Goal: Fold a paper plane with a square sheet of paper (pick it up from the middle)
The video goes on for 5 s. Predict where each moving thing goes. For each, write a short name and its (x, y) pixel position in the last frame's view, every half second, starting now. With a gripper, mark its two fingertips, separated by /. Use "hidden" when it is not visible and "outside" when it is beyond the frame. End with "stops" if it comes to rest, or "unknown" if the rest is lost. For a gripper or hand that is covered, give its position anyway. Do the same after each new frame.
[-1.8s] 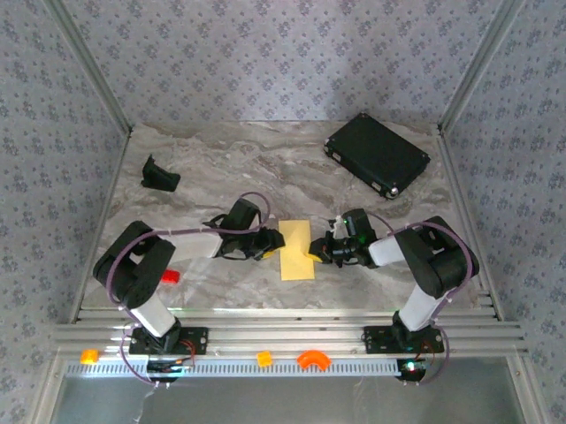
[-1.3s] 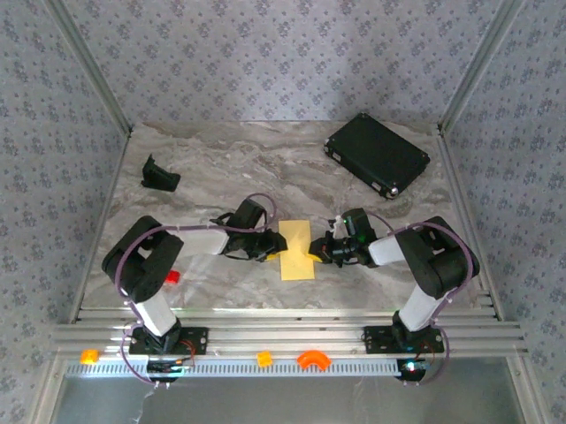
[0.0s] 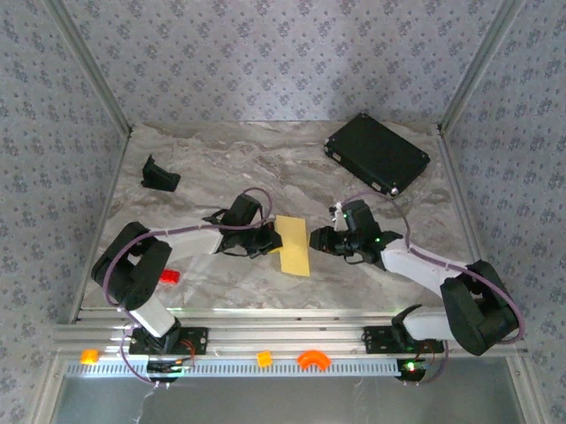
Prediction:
robot's left gripper: (281, 246)/(282, 246) (280, 247)/(280, 247) (280, 247)/(280, 247) (280, 246)/(281, 246) (280, 247)/(281, 246) (280, 247)/(281, 246) (280, 247)/(281, 246) (280, 247)/(281, 246) (267, 246)/(279, 239) (262, 241)/(272, 234) (279, 234)/(280, 233)
robot's right gripper: (309, 241)/(315, 243) (306, 257)/(314, 255) (288, 279)/(296, 269) (282, 276)/(291, 263) (288, 271)/(294, 263) (287, 267)/(292, 262) (287, 266)/(290, 262) (289, 265)/(289, 264) (288, 266)/(288, 266) (286, 269)/(287, 269) (280, 274)/(281, 274)

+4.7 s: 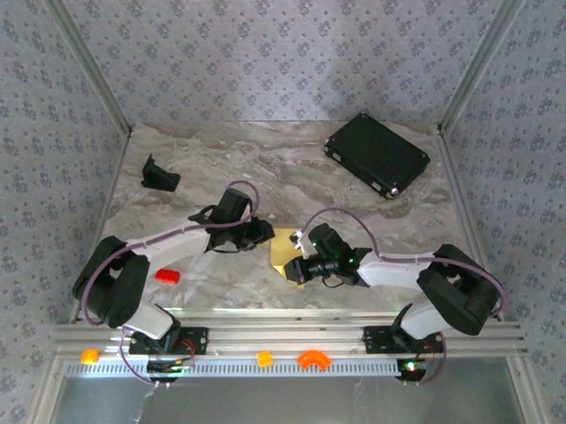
robot's left gripper: (267, 239)/(272, 235) (282, 236)/(283, 236) (286, 242)/(286, 242) (286, 243)/(287, 242) (287, 244)/(288, 243) (287, 244)/(288, 243) (288, 244)/(288, 243) (288, 244)/(288, 243) (288, 243)/(288, 242) (284, 231)/(286, 230) (286, 251)/(286, 251)
robot's right gripper: (283, 272)/(284, 272) (280, 272)/(280, 272) (280, 270)/(281, 270) (289, 267)/(289, 267) (293, 266)/(293, 266) stops

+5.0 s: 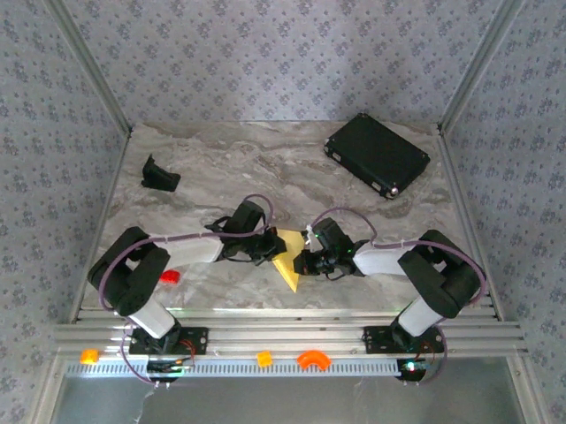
robot's left gripper: (286, 251)/(286, 251) (287, 251)/(287, 251) (286, 257)/(286, 257) (283, 260)/(283, 260) (285, 261)/(285, 261) (281, 266)/(281, 266) (283, 259)/(283, 259) (278, 263)/(279, 263) stops
robot's right gripper: (294, 268)/(294, 268) (294, 268)/(294, 268) (294, 268)/(294, 268) (294, 268)/(294, 268) (294, 268)/(294, 268) (294, 268)/(294, 268) (294, 268)/(294, 268) (293, 267)/(297, 267) (290, 264)/(295, 265) (286, 277)/(286, 277) (292, 285)/(293, 285)

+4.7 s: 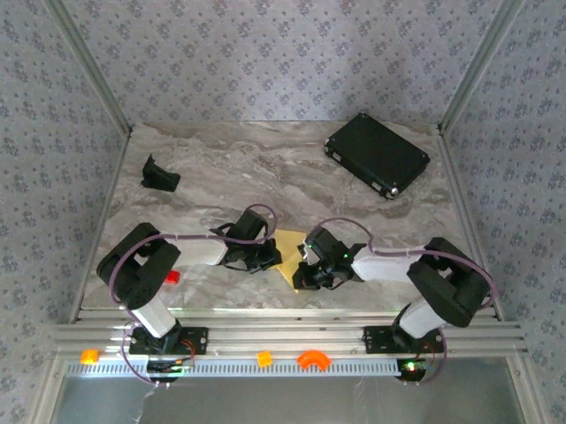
robot's left gripper: (279, 263)/(280, 263) (279, 263)/(280, 263) (279, 263)/(280, 263) (280, 263)/(280, 263) (280, 263)/(280, 263) (280, 263)/(280, 262) (280, 262)/(281, 262) (283, 259)/(284, 259) (283, 265)/(284, 265) (272, 256)/(272, 256) (270, 251)/(270, 250)
robot's right gripper: (294, 287)/(294, 287) (283, 274)/(284, 274) (288, 282)/(288, 282) (294, 288)/(295, 288) (289, 287)/(290, 287) (291, 284)/(292, 284) stops

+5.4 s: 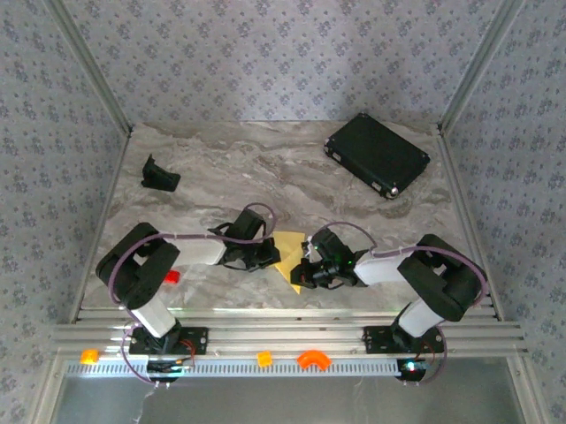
robot's left gripper: (279, 261)/(279, 261) (278, 260)/(278, 260) (278, 260)/(279, 259) (272, 257)/(277, 253) (258, 252)/(268, 244) (260, 252)/(270, 243) (263, 252)/(275, 241) (272, 246)/(283, 235) (281, 242)/(284, 239) stops
robot's right gripper: (290, 282)/(290, 282) (283, 277)/(283, 278) (305, 296)/(305, 296) (311, 266)/(321, 268) (296, 261)/(303, 262) (296, 260)/(297, 260) (303, 257)/(304, 257) (305, 258)/(306, 258) (304, 258)/(306, 259) (312, 255)/(319, 257) (314, 256)/(322, 256)

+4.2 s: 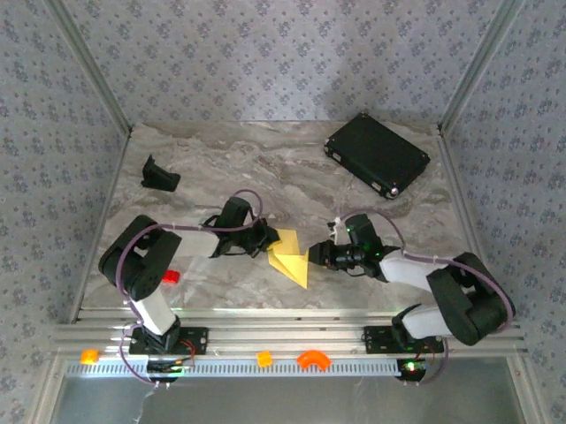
robot's right gripper: (305, 257)/(310, 259) (315, 256)/(323, 257) (313, 255)/(324, 255) (303, 272)/(311, 267) (298, 282)/(304, 275) (298, 275)/(304, 269) (300, 274)/(305, 269) (302, 272)/(305, 270) stops

